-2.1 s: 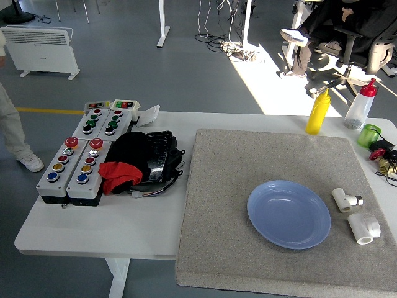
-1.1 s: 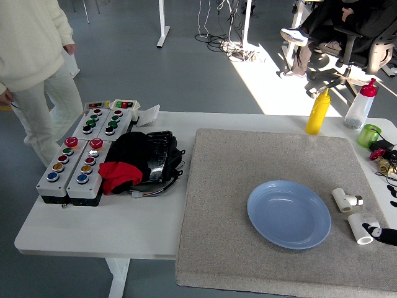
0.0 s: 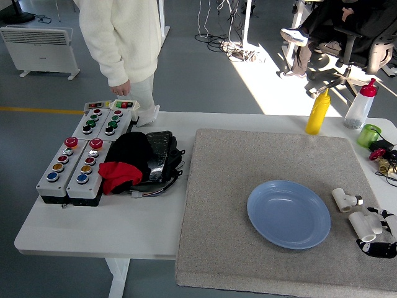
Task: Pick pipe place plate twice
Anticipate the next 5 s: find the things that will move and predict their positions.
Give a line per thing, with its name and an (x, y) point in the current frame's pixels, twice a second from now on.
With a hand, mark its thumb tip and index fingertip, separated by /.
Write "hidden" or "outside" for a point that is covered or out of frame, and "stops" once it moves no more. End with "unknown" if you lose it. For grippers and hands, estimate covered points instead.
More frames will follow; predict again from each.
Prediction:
large white T-shaped pipe fitting: (365, 226) (363, 223) (363, 201) (336, 184) (311, 187) (297, 199) (292, 202) stops
five-fingered robot hand: (357, 240)/(368, 209) (357, 237)/(362, 209) (355, 217)/(362, 187) (330, 201)/(333, 170) (309, 203)/(307, 169) (299, 213)/(295, 176) (314, 206)/(315, 164) (349, 204)/(353, 166) (342, 216)/(343, 182) (341, 214)/(338, 188) (344, 209)/(341, 182)
human hand on the left: (128, 92)/(125, 96) (185, 109)/(182, 113) (194, 92)/(190, 96) (182, 74)/(178, 76) (147, 56)/(143, 58) (102, 35)/(99, 37) (69, 31)/(66, 32) (43, 42)/(40, 45) (50, 47)/(45, 56) (51, 46)/(45, 55) (54, 37)/(51, 45)
human hand on the right: outside outside (236, 65)/(238, 64) outside outside (151, 31)/(154, 33) outside outside (78, 34)/(89, 40) (81, 32)/(91, 38) (92, 24)/(95, 30)

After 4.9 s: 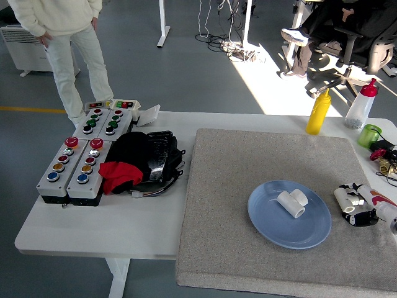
small white pipe fitting with metal end: (347, 200) (352, 179) (296, 192) (270, 214) (274, 226) (268, 227) stops
five-fingered robot hand: (343, 214)/(340, 186) (346, 192)/(344, 163) (295, 209)/(285, 176) (273, 231)/(257, 199) (278, 242)/(264, 211) (277, 238)/(264, 203) (292, 199)/(287, 162) (337, 138)/(350, 103) outside outside outside
human hand on the left: (51, 39)/(48, 47) (66, 32)/(63, 36) outside outside (71, 12)/(66, 15) (71, 12)/(66, 16) outside (59, 22)/(57, 26) (55, 20)/(55, 29) (23, 12)/(22, 21) outside

